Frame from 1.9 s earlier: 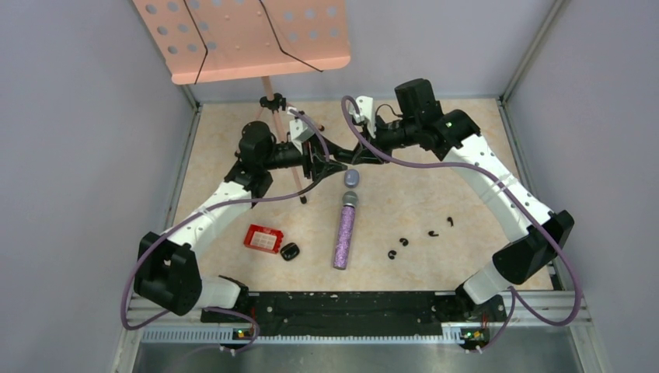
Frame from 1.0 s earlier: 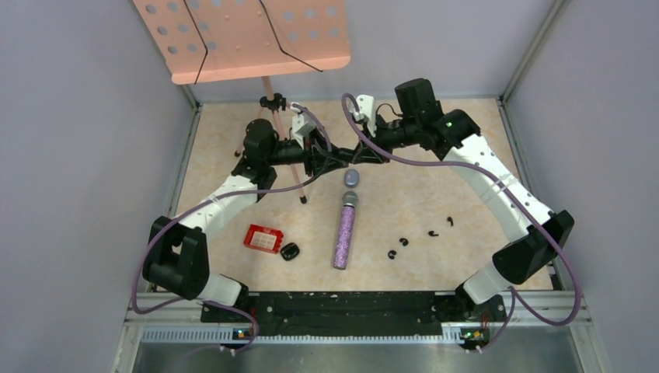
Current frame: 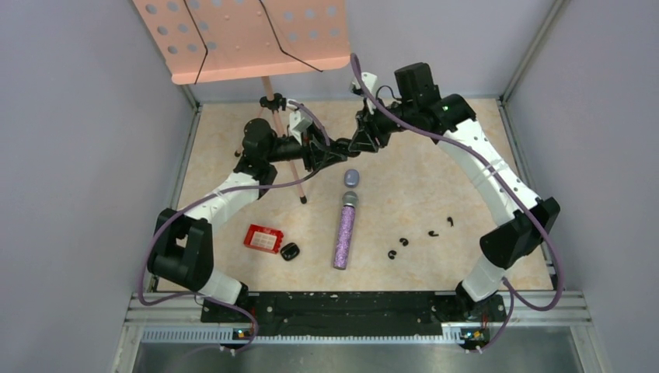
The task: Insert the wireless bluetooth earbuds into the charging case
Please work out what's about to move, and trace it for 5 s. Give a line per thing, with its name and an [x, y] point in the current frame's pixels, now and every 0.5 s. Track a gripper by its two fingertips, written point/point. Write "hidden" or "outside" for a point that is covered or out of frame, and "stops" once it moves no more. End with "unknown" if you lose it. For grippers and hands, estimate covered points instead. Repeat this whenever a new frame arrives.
black oval charging case: [346, 148] [348, 146] [342, 141] [333, 141] [323, 139] [312, 136] [309, 135] [309, 135] [311, 137] [321, 146] [341, 161]
black curved earbud: [404, 242] [404, 242] [404, 242] [404, 242] [404, 242] [404, 242] [404, 242] [404, 243] [400, 228] [384, 177] [346, 155]
robot's left gripper: [347, 150]/[348, 157] [348, 151]/[349, 158] [341, 145]/[343, 149] [331, 148]/[334, 152] [321, 148]/[324, 151] [311, 144]/[314, 147] [308, 143]/[312, 145] [307, 142]/[311, 145] [308, 143]/[311, 146] [321, 153]/[323, 158] [339, 166]/[340, 172]
robot's right gripper: [349, 147]/[353, 139] [352, 139]/[357, 130] [390, 166]/[396, 157] [416, 220]/[417, 217] [406, 226]/[408, 224] [403, 233]/[405, 232] [402, 237]/[406, 235] [399, 242]/[404, 239] [403, 238]/[404, 237] [382, 165]/[383, 164] [343, 155]/[343, 154]

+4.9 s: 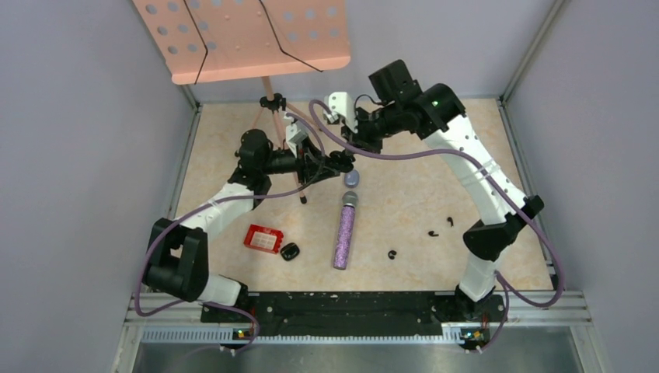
black oval charging case: [341, 161] [343, 162] [344, 162] [345, 161] [345, 160] [328, 151] [317, 150] [311, 152] stops
black curved earbud: [346, 155] hidden hidden hidden [348, 162] [332, 155] [321, 154] [315, 156] stops
robot's left gripper: [339, 165]/[340, 172] [343, 166]/[344, 173] [343, 166]/[344, 173] [343, 165]/[344, 171] [344, 164]/[344, 170] [327, 156]/[329, 161] [315, 158]/[319, 161] [310, 158]/[314, 161] stops
robot's right gripper: [346, 151]/[346, 150] [337, 159]/[337, 158] [336, 161]/[336, 160] [335, 164]/[335, 157] [355, 159]/[357, 141] [397, 231]/[397, 228] [385, 249]/[384, 246] [381, 249]/[381, 249] [383, 259]/[386, 257] [387, 254]/[391, 252] [390, 251]/[394, 250]

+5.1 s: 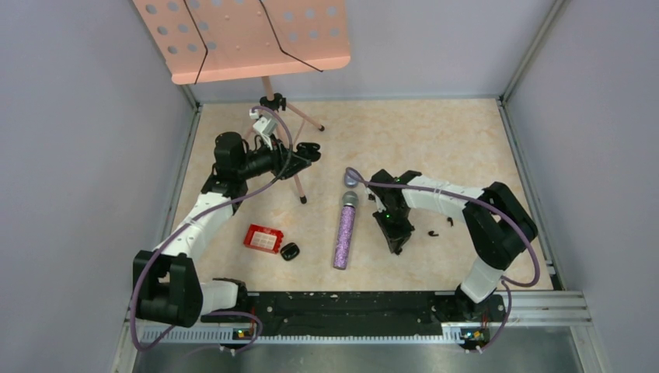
black oval charging case: [308, 151] [308, 148] [312, 138] [326, 128] [330, 135] [330, 134] [328, 133] [328, 133] [328, 133] [328, 137] [330, 142]
black curved earbud: [312, 156] [312, 153] [316, 142] [330, 133] [335, 140] [334, 139] [333, 138] [333, 138] [332, 138] [332, 142] [333, 147]
black curved earbud: [397, 250] [405, 244] [395, 187] [363, 126] [337, 128] [334, 130] [333, 132] [332, 132] [331, 134] [328, 138] [327, 144]
robot's left gripper: [306, 159]/[310, 162] [306, 156]/[310, 159] [307, 151]/[311, 155] [324, 135]/[326, 139] [329, 141]/[330, 146] [329, 140]/[330, 145] [329, 139]/[329, 144] [328, 139]/[329, 144] [327, 138]/[328, 143] [327, 138]/[328, 143] [327, 147]/[328, 153]
robot's right gripper: [393, 250]/[397, 248] [402, 241]/[403, 240] [400, 204]/[400, 204] [366, 121]/[367, 121] [338, 123]/[338, 122] [334, 127]/[335, 126] [334, 129]/[334, 128] [334, 129]/[334, 128] [334, 131]/[334, 131] [335, 145]/[339, 129] [336, 151]/[341, 126]

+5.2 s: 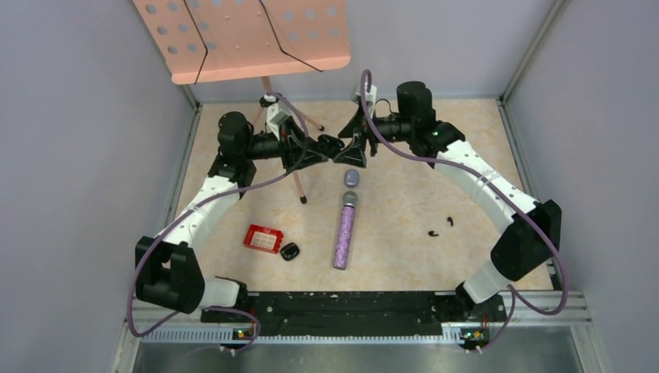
black oval charging case: [331, 145] [327, 150] [335, 162] [362, 174] [380, 185] [383, 191] [383, 191] hidden hidden [383, 191] [383, 191]
robot's left gripper: [327, 150]/[328, 156] [325, 148]/[327, 152] [330, 170]/[335, 171] [359, 177]/[364, 178] [378, 191]/[384, 193] [363, 173]/[382, 187] [306, 166]/[328, 187] [249, 190]/[273, 183] [236, 202]/[253, 184] stops
robot's right gripper: [332, 159]/[337, 137] [345, 165]/[351, 137] [390, 161]/[407, 144] [409, 168]/[433, 158] [425, 167]/[452, 162] [420, 165]/[446, 160] [379, 183]/[389, 166] [319, 230]/[315, 211] [296, 252]/[285, 233] [294, 258]/[283, 241] [294, 261]/[289, 252]

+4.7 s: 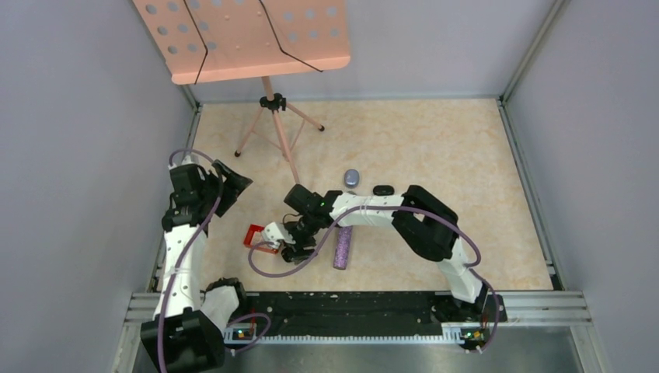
black charging case with gold trim: [289, 250] [302, 243] [335, 160] [333, 147] [331, 141] [336, 145] [343, 151] stops
robot's left gripper: [235, 199]/[250, 181] [245, 194]/[257, 178] [306, 155]/[317, 159] [335, 138]/[338, 145] [342, 141]/[343, 144] [344, 142]/[343, 145] [346, 148]/[346, 155] [348, 150]/[348, 157] [346, 154]/[347, 165] [347, 150]/[348, 160] [349, 152]/[349, 158]
robot's right gripper: [295, 264]/[285, 247] [305, 249]/[300, 238] [337, 165]/[340, 150] [341, 155]/[346, 140] [337, 147]/[342, 132] [352, 149]/[360, 125] [353, 156]/[355, 144] [347, 161]/[347, 154] [351, 157]/[352, 151] stops

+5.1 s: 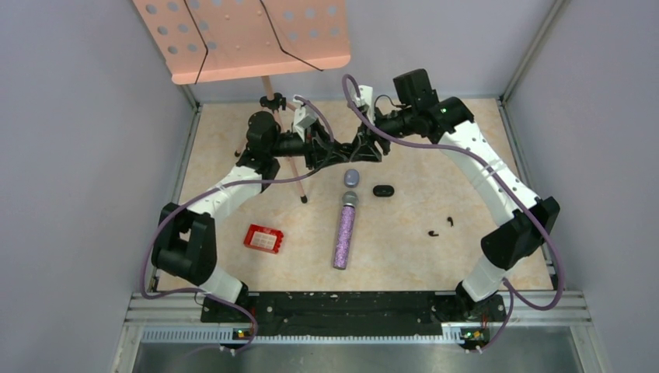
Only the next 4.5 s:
robot's left gripper: [349, 152]/[349, 158] [349, 152]/[349, 157] [350, 153]/[350, 158] [349, 154]/[349, 160] [344, 156]/[345, 161] [340, 157]/[342, 162] stops
robot's right gripper: [350, 159]/[351, 146] [350, 149]/[353, 138] [354, 133]/[359, 122] [379, 126]/[385, 117] [437, 205]/[443, 202] [444, 216]/[450, 212] [445, 219]/[452, 216] stops

